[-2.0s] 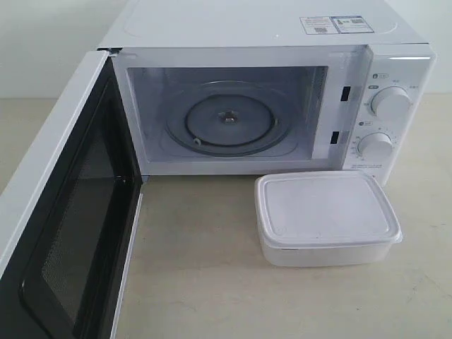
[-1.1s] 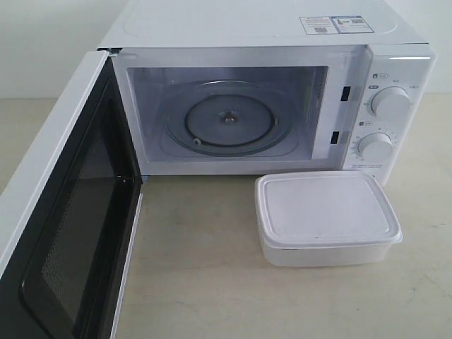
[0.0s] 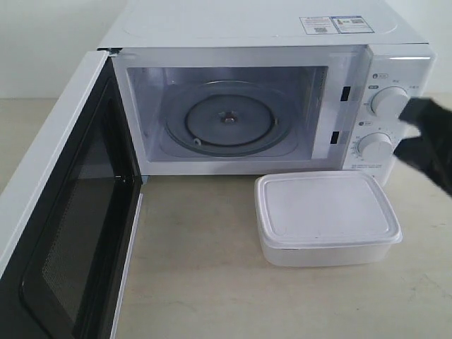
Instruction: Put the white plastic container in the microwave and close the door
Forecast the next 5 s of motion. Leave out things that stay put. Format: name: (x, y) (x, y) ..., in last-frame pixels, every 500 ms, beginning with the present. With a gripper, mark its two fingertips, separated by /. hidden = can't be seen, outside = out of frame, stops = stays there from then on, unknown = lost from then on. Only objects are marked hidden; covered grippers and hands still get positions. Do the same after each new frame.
white plastic container: (326, 218) (326, 218) (326, 218) (326, 218) (326, 218) (325, 216) (319, 225) (314, 242) stops
robot's right gripper: (401, 147)/(401, 147) (373, 260)/(373, 260) (368, 256)/(368, 256) (335, 239)/(343, 269) (332, 235)/(338, 267) (339, 230)/(342, 254) (337, 228)/(337, 230) (316, 241)/(316, 241) (326, 282)/(326, 292) (332, 251)/(333, 299) (312, 254)/(315, 302)

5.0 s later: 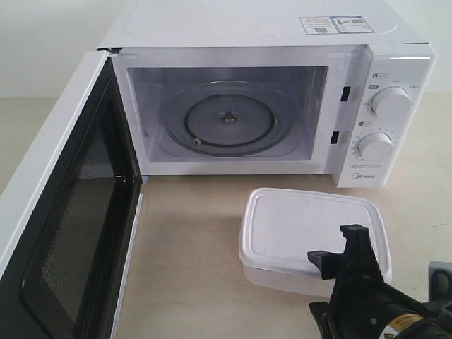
white plastic container: (314, 242) (314, 233) (284, 217) (256, 204) (242, 177) (229, 149) (227, 117) (226, 108) (229, 120) stops
robot's right gripper: (312, 254)/(315, 302) (320, 263)/(319, 266) (302, 241)/(303, 244) (271, 240)/(271, 243) (241, 198)/(241, 201) (235, 168)/(235, 171) (233, 133)/(233, 136) (228, 124)/(228, 126) (224, 110)/(226, 145) (227, 141)/(233, 177) (187, 192)/(188, 192)

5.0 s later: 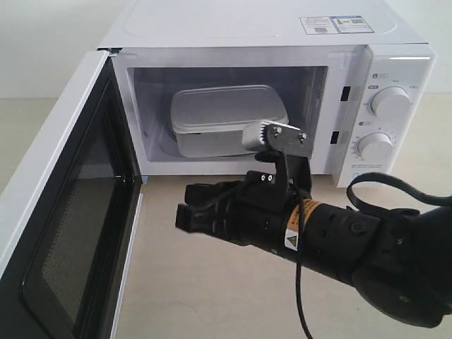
white plastic container: (229, 120) (229, 120) (229, 120) (228, 115) (226, 108) stops
robot's right gripper: (187, 192)/(188, 192) (236, 164)/(236, 164) (213, 150)/(213, 150) (222, 132)/(222, 132) (217, 126)/(217, 126) (231, 149)/(231, 149) (267, 241)/(267, 241) (304, 250)/(304, 250) outside outside outside

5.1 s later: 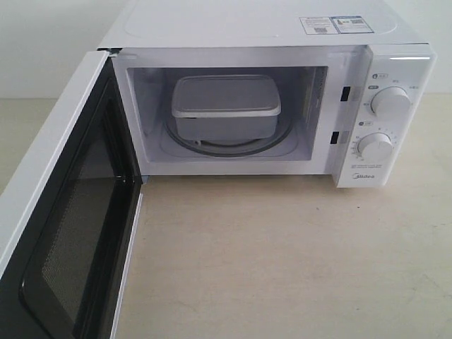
microwave door: (71, 215) (71, 215) (71, 215) (71, 215) (71, 215) (71, 215) (71, 215) (88, 215) (154, 200) (234, 165) (239, 132)
robot's left gripper: outside outside outside outside outside outside outside outside (141, 186)/(142, 188) (183, 129)/(184, 131) (195, 130)/(197, 132)

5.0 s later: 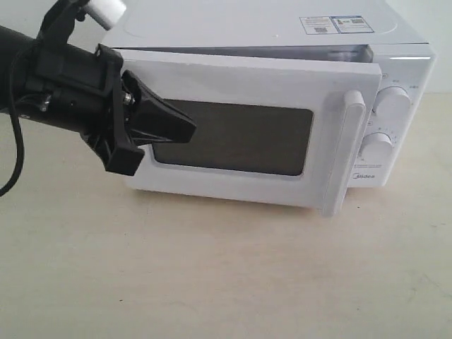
robot's left gripper: (195, 130)/(197, 132) (212, 109)/(214, 111) (217, 119)/(219, 121) (200, 47)/(202, 48) (117, 1)/(120, 3) outside outside outside outside outside outside
robot's right gripper: outside outside outside outside outside outside outside (355, 148)/(355, 148) (370, 29)/(370, 29) outside outside

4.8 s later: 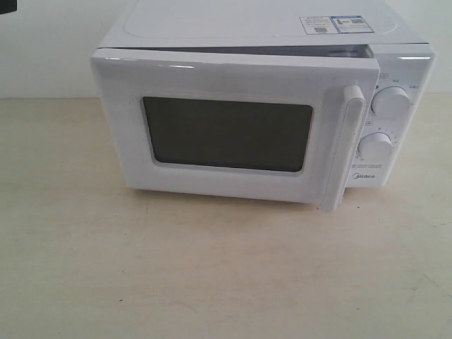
microwave door: (237, 129) (237, 129) (237, 129) (237, 129) (237, 129) (237, 129) (237, 129) (236, 127) (233, 121) stops
robot's right gripper: outside outside outside outside outside outside (389, 72)/(389, 72) (331, 80)/(331, 80) (313, 81)/(313, 81) (308, 51)/(308, 51) (363, 69)/(363, 69)

